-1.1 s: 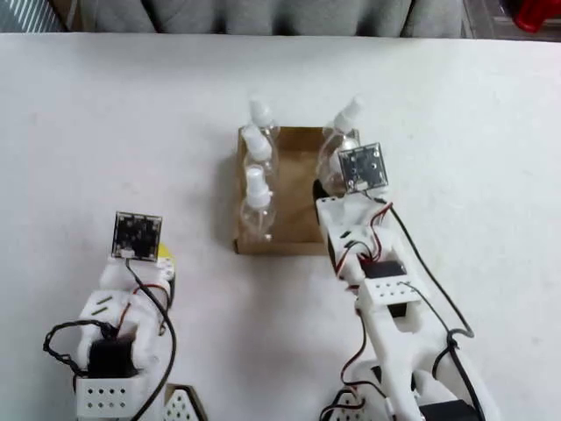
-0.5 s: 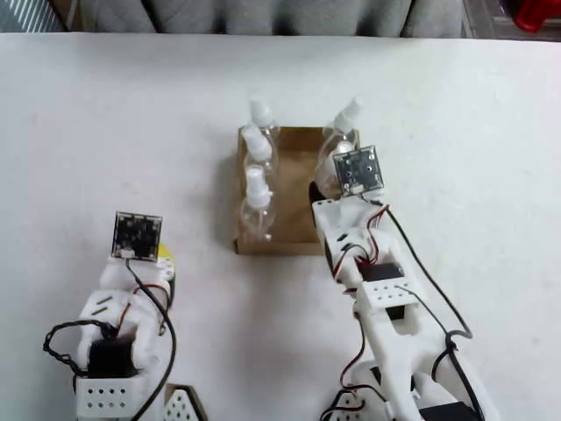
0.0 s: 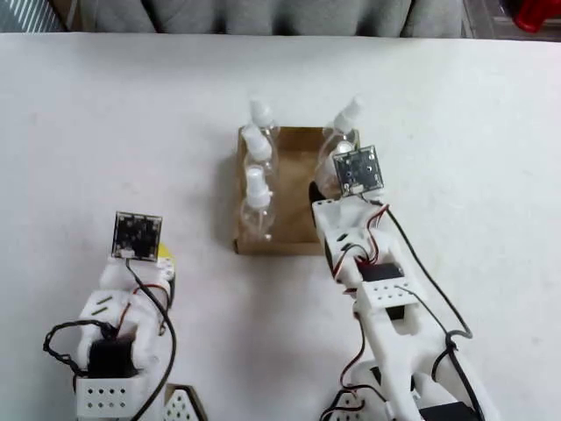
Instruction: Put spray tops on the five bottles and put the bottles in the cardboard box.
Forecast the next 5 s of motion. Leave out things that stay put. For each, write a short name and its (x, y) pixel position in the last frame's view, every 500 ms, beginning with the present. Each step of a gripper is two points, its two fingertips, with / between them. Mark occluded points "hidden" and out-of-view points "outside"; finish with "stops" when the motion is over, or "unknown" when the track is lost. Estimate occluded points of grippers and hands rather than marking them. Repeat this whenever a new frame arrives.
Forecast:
left gripper: (153, 245)/(161, 244) (154, 246)/(163, 246) (155, 247)/(163, 246) (155, 247)/(164, 246) (155, 247)/(164, 246) (155, 247)/(164, 246) (155, 247)/(164, 246) (156, 251)/(164, 251) (156, 261)/(165, 261) (157, 271)/(166, 272) (158, 277)/(167, 278)
right gripper: (313, 182)/(345, 185) (314, 184)/(345, 186) (316, 189)/(349, 188) (319, 194)/(353, 190) (311, 198)/(356, 188) (322, 226)/(365, 213) (342, 250)/(366, 242) (354, 267)/(365, 263) (353, 277)/(364, 273) (352, 286)/(362, 283) (352, 292)/(361, 289)

